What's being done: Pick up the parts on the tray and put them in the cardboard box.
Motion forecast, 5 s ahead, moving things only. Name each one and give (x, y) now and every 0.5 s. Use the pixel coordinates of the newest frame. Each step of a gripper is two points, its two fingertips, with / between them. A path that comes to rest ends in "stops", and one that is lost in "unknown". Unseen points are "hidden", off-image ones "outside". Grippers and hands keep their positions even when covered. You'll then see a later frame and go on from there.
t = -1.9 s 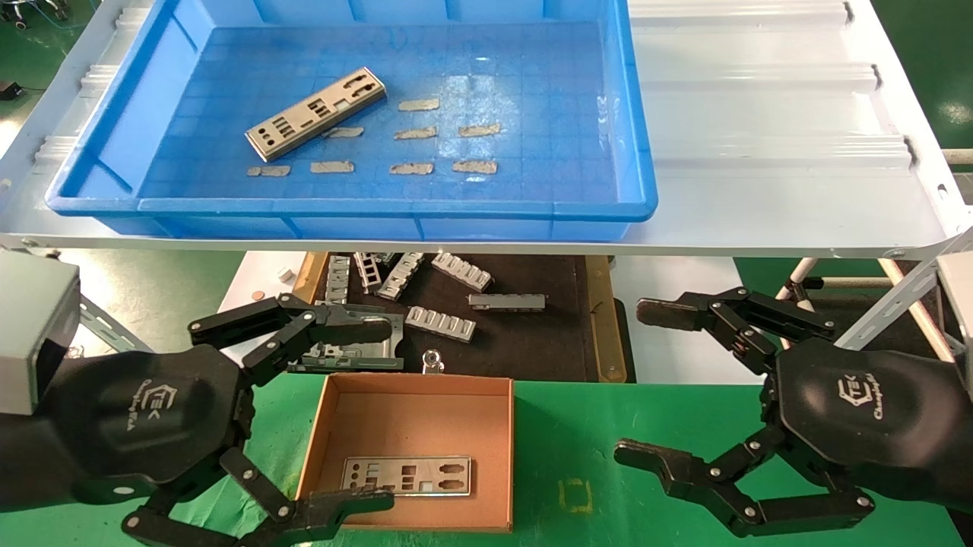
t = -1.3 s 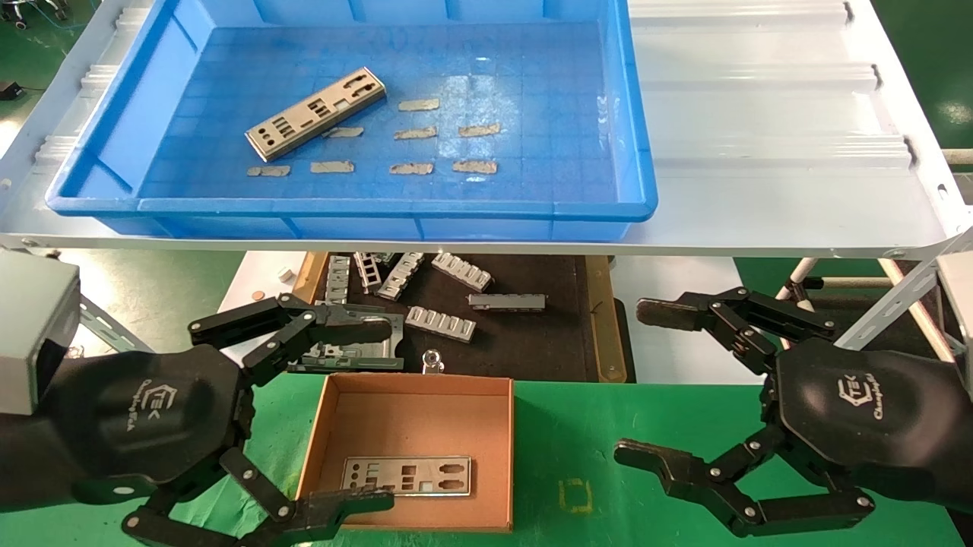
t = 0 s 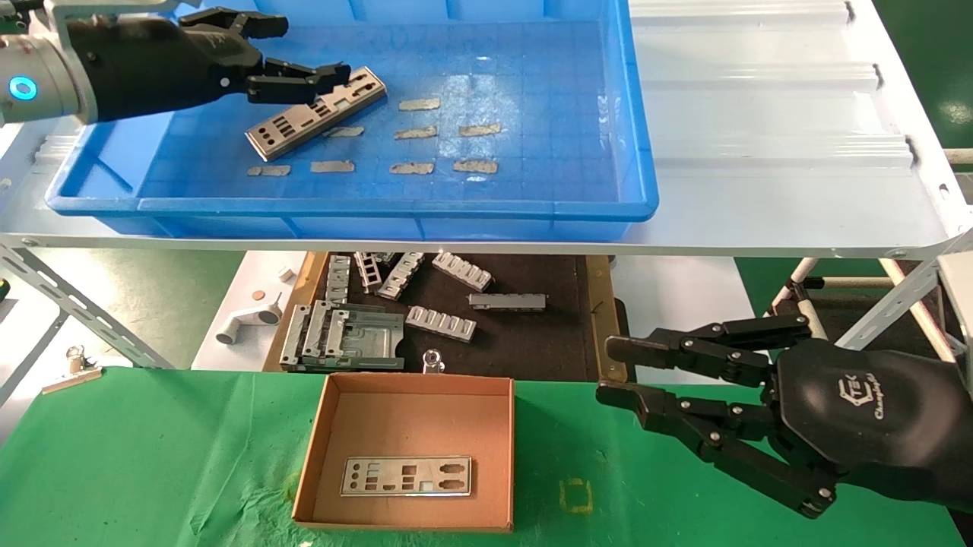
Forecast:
silver metal I/O shield plate: (315, 114) (315, 114) (315, 114) (315, 113) (316, 113) (309, 76) (313, 69) (347, 316) (380, 473) (404, 480) (409, 460)
left gripper: (286, 26)/(348, 73) (306, 60)/(362, 110) (304, 69)/(357, 117) (314, 72)/(355, 109) (323, 75)/(353, 102) (321, 39)/(347, 65) (336, 23)/(354, 66) (384, 279)/(377, 336) (410, 443)/(407, 502) (431, 455)/(431, 504) (438, 438)/(434, 479)
right gripper: (607, 348)/(598, 394) (604, 362)/(601, 375) stops

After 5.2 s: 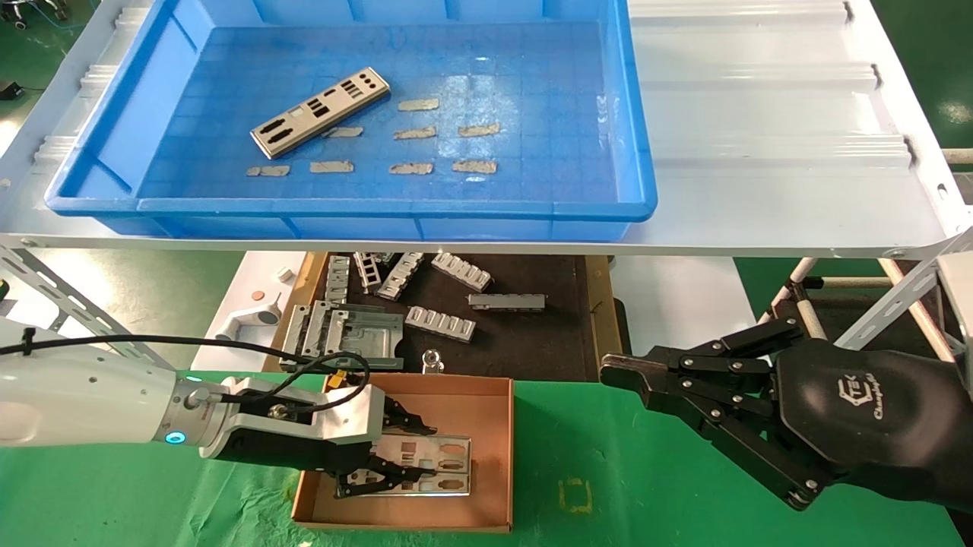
left gripper: (435, 432)/(432, 473) (437, 406)/(440, 474) (440, 381)/(448, 475) (434, 356)/(445, 470) (418, 336)/(429, 467) (394, 329)/(399, 493) (389, 331)/(388, 505) (389, 329)/(391, 500) stops
right gripper: (604, 363)/(601, 374) (605, 355)/(599, 383) (606, 347)/(598, 393) (617, 331)/(603, 415) (632, 314)/(611, 443) (638, 310)/(617, 451) stops

